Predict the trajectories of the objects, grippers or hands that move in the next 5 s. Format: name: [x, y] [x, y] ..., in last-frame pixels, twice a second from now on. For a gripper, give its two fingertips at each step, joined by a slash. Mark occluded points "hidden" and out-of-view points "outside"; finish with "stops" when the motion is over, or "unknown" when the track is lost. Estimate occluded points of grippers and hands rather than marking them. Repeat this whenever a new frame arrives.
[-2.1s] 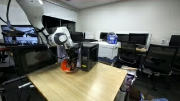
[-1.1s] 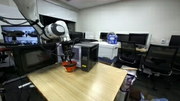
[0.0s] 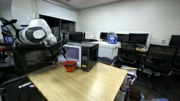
gripper: [65, 58]/[57, 64] [66, 58]/[59, 64] [67, 59]/[60, 67] [65, 65]/[57, 72] [70, 60]/[64, 67] [70, 62]/[65, 68] [70, 63]/[66, 68] [69, 65]/[67, 67] [69, 65]/[67, 67] [69, 65]/[67, 66] [67, 62]/[67, 63]

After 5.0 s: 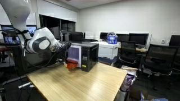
orange bowl: [71, 64] [72, 61] [71, 58] [69, 55] [69, 54] [71, 53] [73, 54] [73, 57] stops
gripper: [67, 62]/[67, 63] [68, 59]/[67, 59] [67, 56]/[66, 56] [65, 53]/[65, 53] [64, 52]/[64, 53] [68, 50]/[68, 51] [69, 51]/[69, 52] [72, 51]/[69, 55] [74, 51]/[69, 58] [73, 56]/[67, 62] [75, 54]/[67, 59]

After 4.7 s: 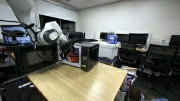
gripper: [75, 55]/[68, 61] [73, 55]/[65, 58] [72, 55]/[63, 58] [70, 57]/[65, 58] [69, 56]/[68, 56] [69, 58]/[69, 58] [71, 57]/[70, 57] [72, 57]/[71, 57] [72, 55]/[72, 55] [70, 54]/[70, 54] [71, 58]/[71, 59]

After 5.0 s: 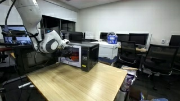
gripper: [71, 58]/[71, 59] [72, 57]/[72, 57] [73, 58]/[72, 58] [74, 59]/[70, 61] [75, 55]/[67, 58] [69, 49]/[62, 51] [62, 41]/[57, 42] [56, 38]/[50, 39] [55, 37]/[49, 38] [49, 36]/[42, 36] [42, 36]/[36, 35]

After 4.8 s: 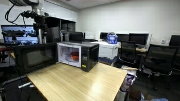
black microwave door: [36, 58] [36, 58] [36, 58] [38, 59] [45, 59] [57, 58] [67, 57] [68, 56] stops
gripper: [45, 36]/[38, 35] [36, 36]/[29, 35] [28, 40]/[25, 40] [28, 45]/[28, 45] [38, 47]/[38, 47] [55, 52]/[55, 52] [70, 49]/[70, 49] [71, 48]/[71, 48] [72, 47]/[72, 47] [63, 52]/[62, 52] [59, 54]/[55, 54]

